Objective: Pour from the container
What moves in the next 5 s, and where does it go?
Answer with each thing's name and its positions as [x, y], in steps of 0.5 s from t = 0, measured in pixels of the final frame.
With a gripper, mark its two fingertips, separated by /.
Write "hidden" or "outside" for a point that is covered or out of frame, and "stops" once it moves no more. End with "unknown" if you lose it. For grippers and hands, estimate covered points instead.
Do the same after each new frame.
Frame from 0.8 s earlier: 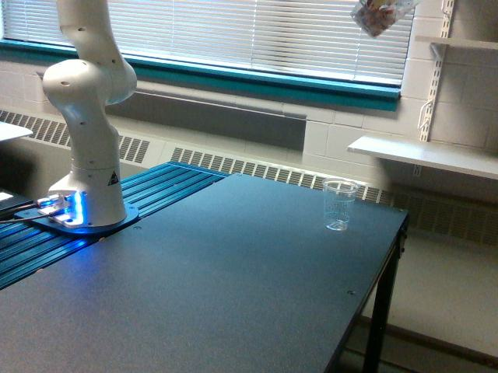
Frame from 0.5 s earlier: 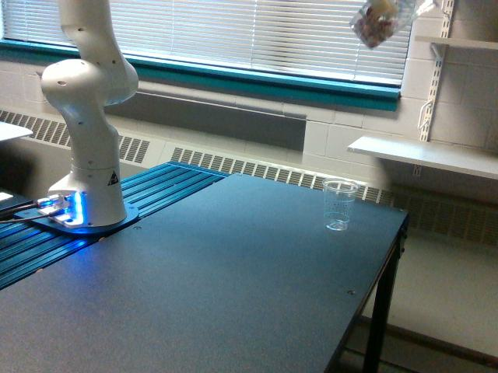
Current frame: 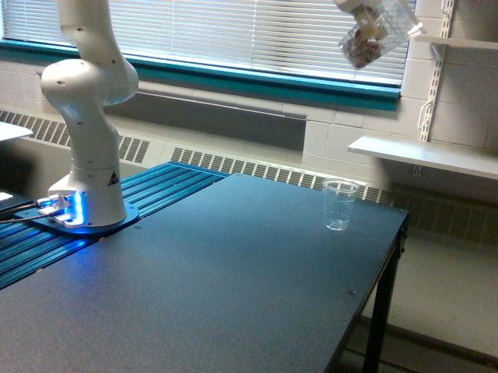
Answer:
clear plastic cup: [381, 34] [363, 62] [346, 80] [329, 97] [324, 115] [322, 132] [314, 143] [308, 149] [313, 146] [313, 147] [316, 149]
red and white candies: [362, 50] [343, 79] [328, 94] [313, 108] [308, 124] [305, 140] [298, 149] [294, 154] [302, 152] stops
gripper: [379, 37]/[381, 37] [359, 69]/[360, 69] [339, 94]/[340, 94] [323, 105]/[323, 105] [321, 120]/[322, 119] [318, 137]/[319, 136] [310, 147]/[311, 146] [302, 154]/[304, 153] [310, 150]/[311, 149] [307, 152]/[308, 151] [312, 150]/[314, 150]

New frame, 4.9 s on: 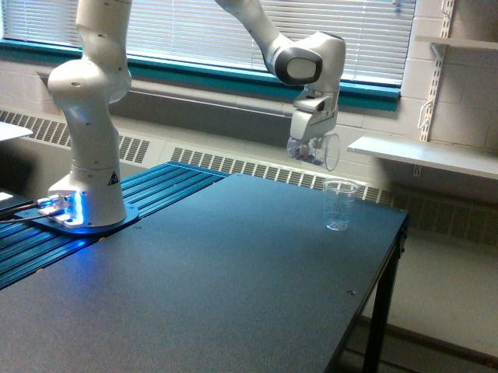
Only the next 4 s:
clear plastic cup: [315, 149] [320, 147] [321, 149] [322, 151] [322, 153] [320, 151] [322, 151] [329, 158] [321, 194]
red and white candies: [304, 153] [309, 150] [316, 157] [323, 167] [331, 184] [342, 221] stops
gripper: [310, 152]/[311, 151] [316, 148]/[317, 147] [317, 149]/[318, 148] [317, 154]/[318, 153] [317, 152]/[319, 152] [314, 151]/[316, 150] [316, 151]/[317, 151] [325, 150]/[327, 149] [307, 205]/[310, 204]

